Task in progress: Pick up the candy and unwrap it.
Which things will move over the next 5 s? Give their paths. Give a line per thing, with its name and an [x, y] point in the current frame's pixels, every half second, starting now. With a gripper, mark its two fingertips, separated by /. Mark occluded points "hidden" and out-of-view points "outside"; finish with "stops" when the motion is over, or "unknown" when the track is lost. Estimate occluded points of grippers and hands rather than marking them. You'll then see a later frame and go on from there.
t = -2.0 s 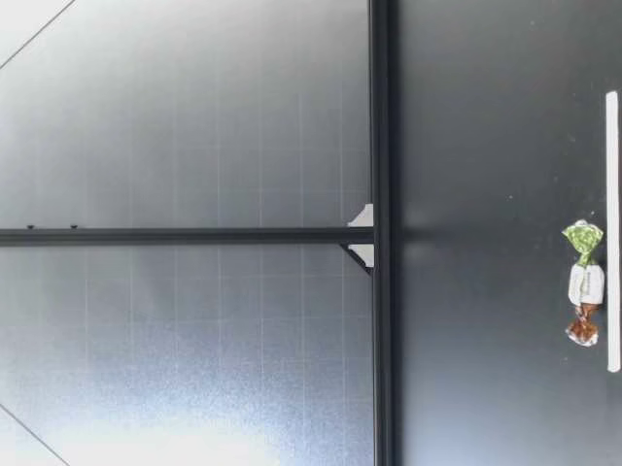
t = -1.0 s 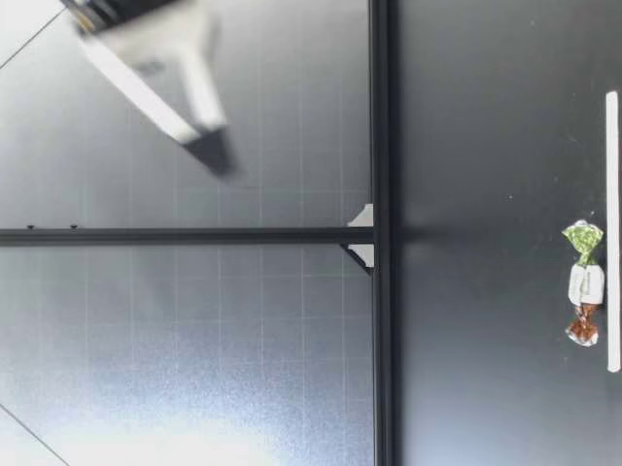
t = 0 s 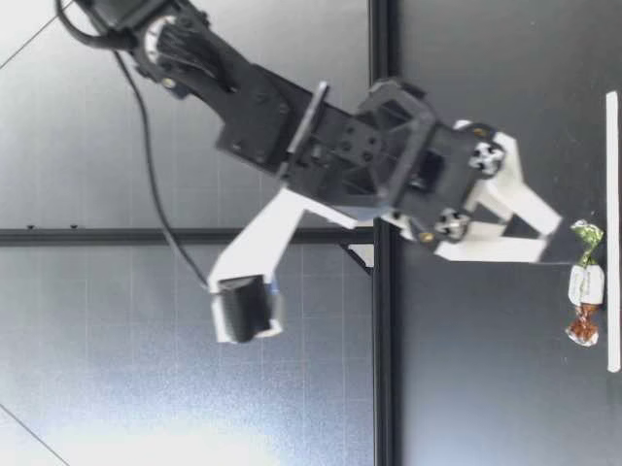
green, white and brown candy wrapper: [585, 283] [585, 285] [549, 296] [423, 302] [303, 296] [276, 311] [249, 327] [228, 333] [216, 323] [216, 302] [234, 292]
robot's left gripper: outside outside outside outside [187, 443]/outside [188, 401]/[226, 426] [211, 397]/[220, 402] [212, 421]/[212, 421] [219, 387]/[219, 387] [208, 394]/[208, 394] [237, 355]/[237, 355]
robot's right gripper: [530, 252]/[488, 234] [567, 243]/[524, 227] [546, 239]/[544, 238] [386, 242]/[385, 242] [242, 239]/[242, 239] [208, 261]/[208, 261] [205, 264]/[205, 264] [223, 241]/[223, 241] [188, 263]/[188, 263] [193, 220]/[193, 220] [178, 253]/[178, 253]

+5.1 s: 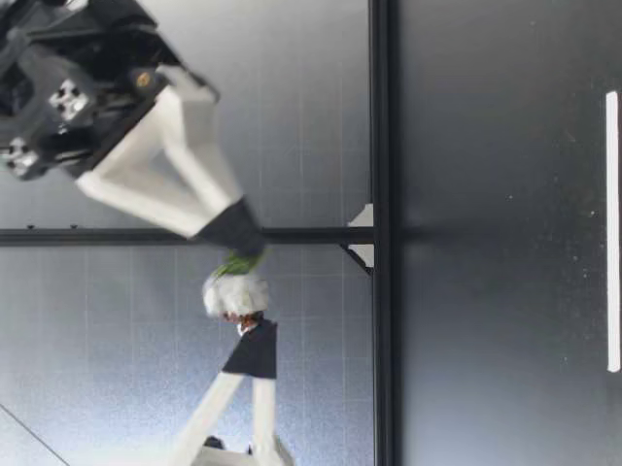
green, white and brown candy wrapper: [237, 290] [278, 275] [254, 279] [255, 281] [271, 279] [266, 282] [262, 276] [259, 266] [259, 268] [256, 266] [267, 265]
white oval candy: hidden hidden hidden hidden hidden hidden hidden [289, 261] [492, 285] [475, 358] [475, 358]
robot's left gripper: [243, 353]/[243, 353] [266, 372]/[266, 372] [255, 373]/[255, 374] [252, 337]/[252, 337] [263, 371]/[263, 371] [275, 348]/[275, 348] [258, 342]/[258, 342] [258, 338]/[258, 338] [256, 343]/[256, 343] [247, 345]/[247, 345] [257, 346]/[257, 346]
robot's right gripper: [197, 239]/[197, 239] [257, 187]/[257, 187] [237, 194]/[237, 194] [202, 236]/[202, 236] [233, 196]/[233, 196] [245, 209]/[245, 209] [220, 224]/[220, 224] [230, 201]/[230, 201] [228, 203]/[228, 203] [233, 201]/[233, 201] [243, 200]/[243, 200]

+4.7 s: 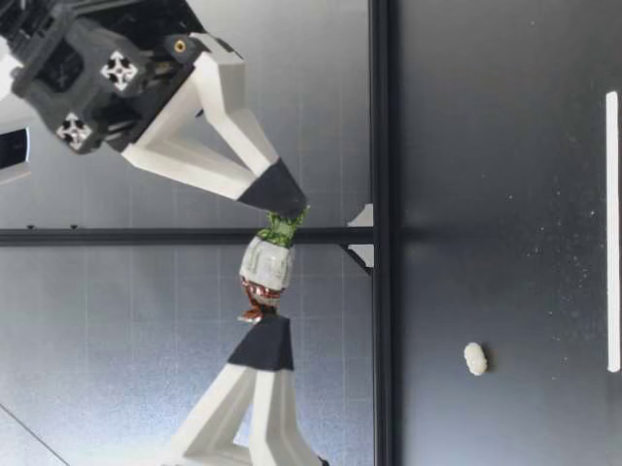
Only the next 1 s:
robot's right gripper: [248, 192]/[248, 192] [242, 201]/[242, 201] [240, 202]/[240, 202]

